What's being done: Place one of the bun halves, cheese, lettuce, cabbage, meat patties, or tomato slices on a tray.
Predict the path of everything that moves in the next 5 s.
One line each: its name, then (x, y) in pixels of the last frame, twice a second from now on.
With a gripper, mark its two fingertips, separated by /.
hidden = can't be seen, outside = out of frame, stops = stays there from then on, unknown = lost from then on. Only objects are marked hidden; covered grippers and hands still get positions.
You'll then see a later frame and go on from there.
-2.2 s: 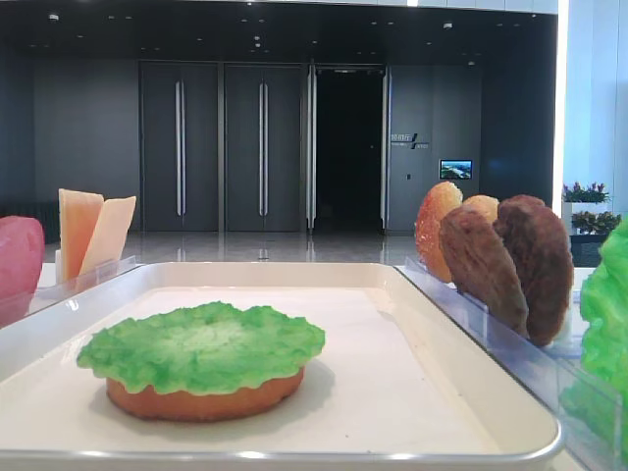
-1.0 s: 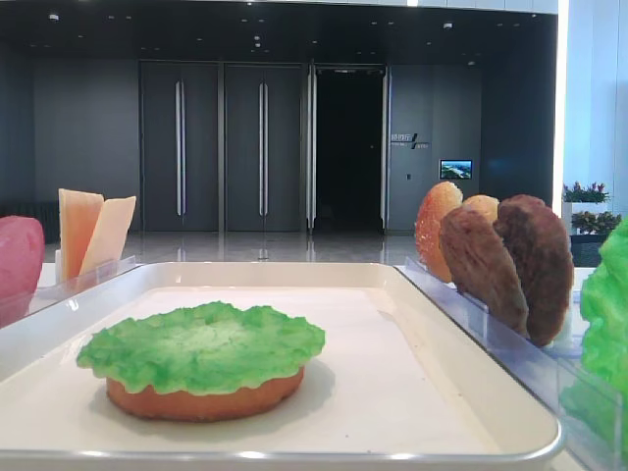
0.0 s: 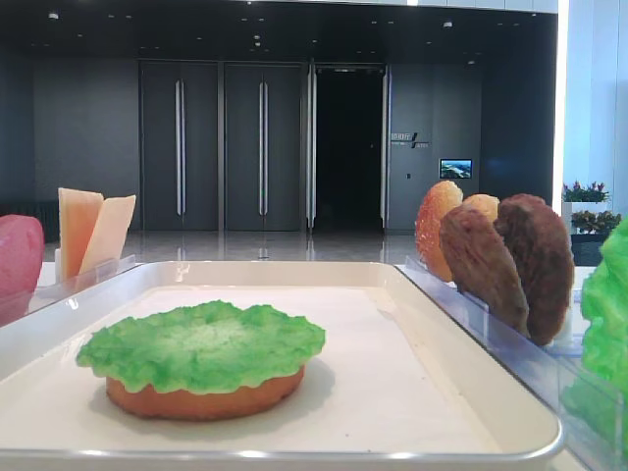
red tomato slice: (11, 271) (11, 271) (11, 271) (11, 271) (11, 271) (11, 271) (11, 271) (11, 271) (10, 270) (24, 233) (48, 171)
black robot gripper: outside outside outside outside (61, 105)/(3, 105) (84, 174)/(16, 171) (69, 205)/(5, 199) (57, 232)/(0, 224) (45, 259)/(3, 251) (49, 222)/(18, 215) (66, 145)/(39, 139)

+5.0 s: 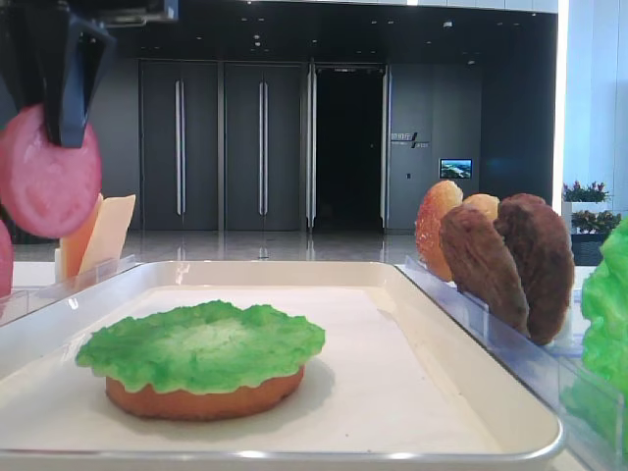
red tomato slice: (48, 171) (69, 147) (149, 183) (213, 255) (226, 290) (218, 304) (210, 320) (204, 336) stops
black robot gripper: (66, 145)/(39, 139) (77, 115)/(48, 120) (144, 145)/(109, 159) (204, 220)/(171, 235) (217, 259)/(185, 272) (226, 255)/(165, 293) (236, 218)/(160, 269) (246, 174)/(161, 232) outside outside outside

